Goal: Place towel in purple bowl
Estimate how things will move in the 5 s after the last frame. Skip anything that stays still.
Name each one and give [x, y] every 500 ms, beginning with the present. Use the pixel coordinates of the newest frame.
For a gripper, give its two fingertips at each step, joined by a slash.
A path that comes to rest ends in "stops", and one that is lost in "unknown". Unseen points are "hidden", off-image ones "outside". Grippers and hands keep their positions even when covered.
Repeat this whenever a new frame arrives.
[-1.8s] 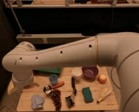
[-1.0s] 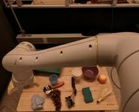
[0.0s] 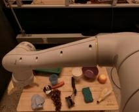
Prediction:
gray towel: [38, 102] [38, 102] [38, 102] [38, 102] [38, 102] [38, 102] [38, 102] [37, 102] [35, 99] [33, 95] [37, 87]
robot's right gripper: [34, 87]/[8, 96] [33, 91]/[7, 101] [32, 105]/outside [36, 110]/outside [40, 111]/outside [42, 107]/outside [40, 104]/[21, 111] [40, 103]/[24, 110] [33, 107]/[29, 109] [31, 99]/[30, 99] [34, 89]/[33, 89]

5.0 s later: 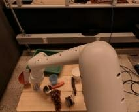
gray towel: [37, 87] [36, 87] [39, 85] [54, 82] hidden hidden hidden hidden hidden [101, 99] [107, 86]
robot's right gripper: [34, 89]/[33, 89] [34, 89]/[33, 89] [37, 86]/[36, 86] [51, 83]/[50, 83] [68, 87]/[67, 87] [88, 103]/[87, 102] outside outside outside [98, 98]/[97, 97] [105, 85]/[105, 84]

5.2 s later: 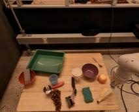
gray towel: [113, 84] [123, 84] [124, 83] [118, 77] [110, 76] [100, 82] [91, 88] [89, 86] [89, 86] [90, 85] [91, 83]
robot's right gripper: [111, 84]/[110, 83] [121, 84]/[121, 83] [123, 83]/[122, 82] [113, 77]/[113, 76] [107, 76]/[107, 75] [97, 82]/[97, 81] [87, 87]/[87, 86] [87, 87]/[87, 86] [87, 86]/[87, 85] [87, 86]/[87, 85] [88, 83]/[88, 83]

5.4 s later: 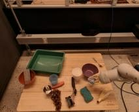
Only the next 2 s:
gray towel: [92, 80] [93, 76] [91, 68] [92, 68] [92, 69]
robot's right gripper: [89, 80]/[89, 79] [91, 76]/[90, 75] [88, 69]/[88, 68] [91, 68]/[91, 67] [91, 68]/[91, 68]

